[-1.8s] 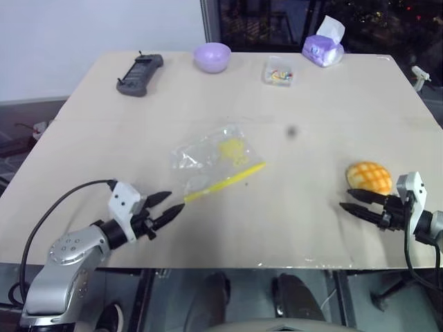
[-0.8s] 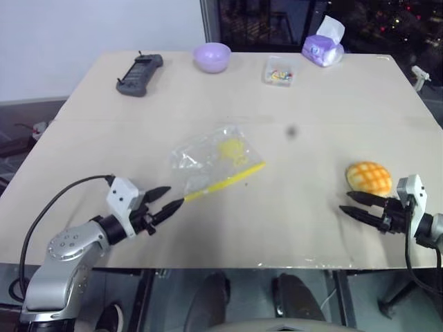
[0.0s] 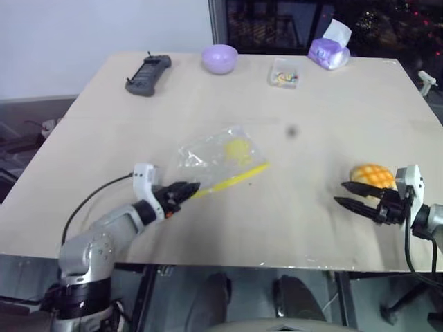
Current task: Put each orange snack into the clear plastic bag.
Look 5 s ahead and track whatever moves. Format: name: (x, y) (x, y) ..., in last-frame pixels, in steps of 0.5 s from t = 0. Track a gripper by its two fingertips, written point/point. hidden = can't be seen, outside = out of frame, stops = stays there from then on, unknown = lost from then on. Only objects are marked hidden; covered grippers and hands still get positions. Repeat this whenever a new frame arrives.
clear plastic bag with yellow zipper: (221, 160) (242, 150) (249, 149) (245, 148) (241, 146) (240, 144) (247, 140) (238, 128) (234, 125) (233, 127) (233, 129)
left gripper: (188, 183)/(200, 184) (215, 169)/(217, 172) (226, 166)/(227, 168) (230, 156)/(231, 159) (230, 155)/(232, 157) (220, 152)/(221, 154) (192, 107)/(208, 115) (210, 126)/(222, 139) (220, 131)/(231, 147) (223, 133)/(234, 149) (214, 134)/(225, 150)
right gripper: (341, 183)/(333, 198) (328, 178)/(320, 194) (311, 172)/(303, 187) (293, 149)/(285, 164) (280, 147)/(278, 157) (274, 147)/(276, 154) (281, 133)/(282, 138) (268, 131)/(268, 135) (260, 130)/(259, 134) stops

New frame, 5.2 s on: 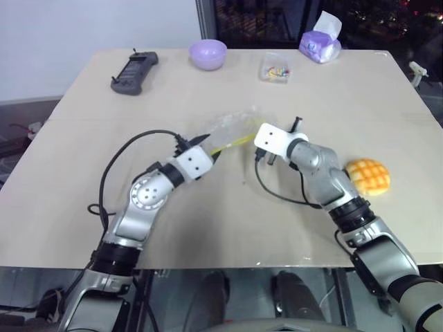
clear plastic bag with yellow zipper: (233, 129) (235, 127) (236, 127) (236, 128) (238, 128) (238, 129) (240, 129) (242, 130) (245, 133) (256, 136) (273, 141)
left gripper: (210, 134)/(221, 151) (217, 141)/(219, 144) (217, 142)/(219, 145) (220, 143)/(222, 146) (221, 144)/(223, 146) (223, 143)/(225, 146) (225, 143)/(227, 146) (228, 144)/(230, 147) (233, 143)/(235, 146) (237, 144)/(239, 147) (241, 144)/(243, 148)
right gripper: (260, 131)/(259, 134) (259, 130)/(258, 133) (273, 127)/(267, 140) (264, 131)/(259, 143) (249, 138)/(246, 143) (242, 139)/(241, 142) (244, 140)/(243, 143) (249, 139)/(247, 144) (253, 132)/(248, 146) (268, 129)/(258, 153) (286, 134)/(269, 159)

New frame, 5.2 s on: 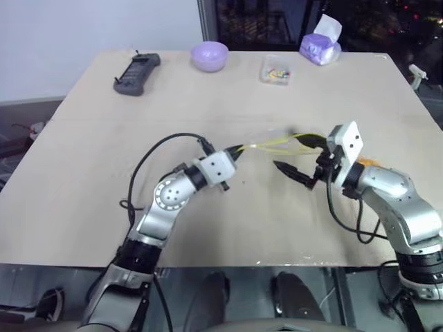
clear plastic bag with yellow zipper: (280, 143) (271, 141) (266, 138) (261, 136) (261, 136) (262, 136) (264, 136) (265, 135) (261, 132) (262, 134) (271, 141)
round orange bun: (366, 176) (372, 177) (380, 178) (388, 178) (390, 179) (367, 169) (315, 155) (287, 152) (271, 139) (269, 136) (284, 145)
left gripper: (243, 145)/(245, 148) (236, 145)/(238, 148) (231, 145)/(233, 148) (227, 145)/(229, 148) (227, 145)/(229, 148) (228, 146)/(231, 149) (232, 145)/(234, 149) (237, 145)/(239, 149) (245, 148)/(246, 152) (250, 149)/(252, 154) (253, 149)/(254, 154)
right gripper: (293, 136)/(273, 161) (310, 147)/(289, 170) (352, 156)/(329, 174) (395, 160)/(363, 173) (395, 168)/(376, 178) (369, 162)/(359, 171) (317, 147)/(311, 158) (289, 144)/(284, 154) (271, 132)/(267, 139) (270, 126)/(263, 136) (283, 130)/(270, 145)

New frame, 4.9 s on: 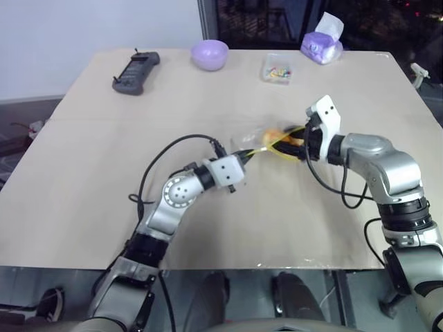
clear plastic bag with yellow zipper: (271, 140) (274, 144) (277, 146) (276, 144) (281, 124) (281, 134) (283, 141) (283, 146) (285, 148) stops
round orange bun: (282, 142) (282, 149) (281, 153) (282, 151) (280, 126) (279, 134) (280, 154) (280, 155) (285, 156) (286, 156) (288, 156)
left gripper: (253, 149)/(254, 154) (253, 149)/(254, 153) (252, 148)/(254, 152) (251, 147)/(253, 151) (246, 110)/(247, 114) (246, 127)/(248, 131) (251, 138)/(253, 142) (248, 134)/(250, 138) (254, 135)/(255, 139) stops
right gripper: (284, 130)/(271, 145) (307, 141)/(296, 159) (329, 153)/(321, 172) (317, 157)/(315, 162) (322, 114)/(321, 118) (314, 131)/(313, 138) (305, 130)/(304, 148) (332, 132)/(328, 148) (284, 111)/(279, 129) (261, 129)/(258, 146) (263, 132)/(261, 142)

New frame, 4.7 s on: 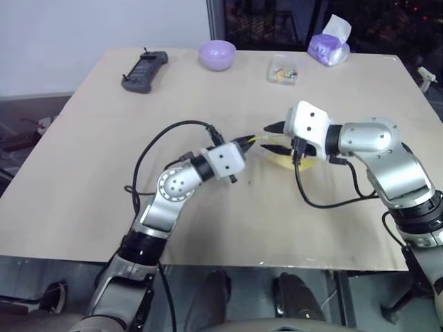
clear plastic bag with yellow zipper: (288, 148) (289, 148) (282, 146) (289, 140) (285, 143) (280, 145) (277, 150) stops
round orange bun: (287, 156) (289, 156) (284, 153) (295, 149) (289, 151) (285, 153) (283, 157) stops
left gripper: (255, 135)/(256, 139) (254, 135)/(255, 139) (240, 126)/(242, 131) (209, 120)/(211, 123) (239, 120)/(241, 123) (239, 119)/(247, 133) (239, 120)/(248, 141) (246, 128)/(250, 139) (248, 133)/(249, 137) stops
right gripper: (263, 129)/(260, 145) (262, 134)/(262, 140) (268, 135)/(267, 140) (303, 137)/(302, 142) (289, 135)/(288, 141) (281, 136)/(280, 141) (277, 145)/(276, 150) (276, 148)/(275, 154) (279, 142)/(276, 157) (279, 144)/(277, 156) (277, 147)/(276, 153)

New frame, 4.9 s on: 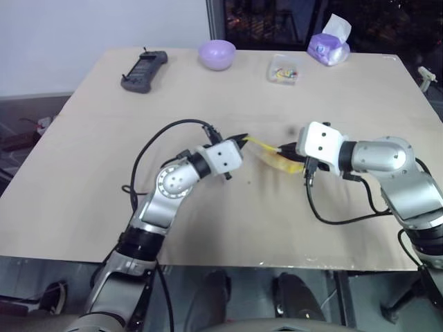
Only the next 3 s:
clear plastic bag with yellow zipper: (278, 153) (276, 151) (273, 149) (268, 146) (262, 133) (266, 105) (269, 145)
round orange bun: (282, 160) (281, 158) (279, 156) (273, 153) (263, 140) (264, 114) (271, 140)
left gripper: (248, 133)/(249, 138) (244, 129)/(246, 134) (241, 126)/(243, 130) (235, 122)/(237, 127) (226, 109)/(229, 115) (226, 81)/(231, 87) (228, 162)/(239, 178)
right gripper: (278, 147)/(276, 153) (276, 146)/(275, 152) (274, 145)/(274, 151) (277, 144)/(276, 150) (287, 128)/(286, 134) (298, 86)/(296, 94) (295, 171)/(288, 193)

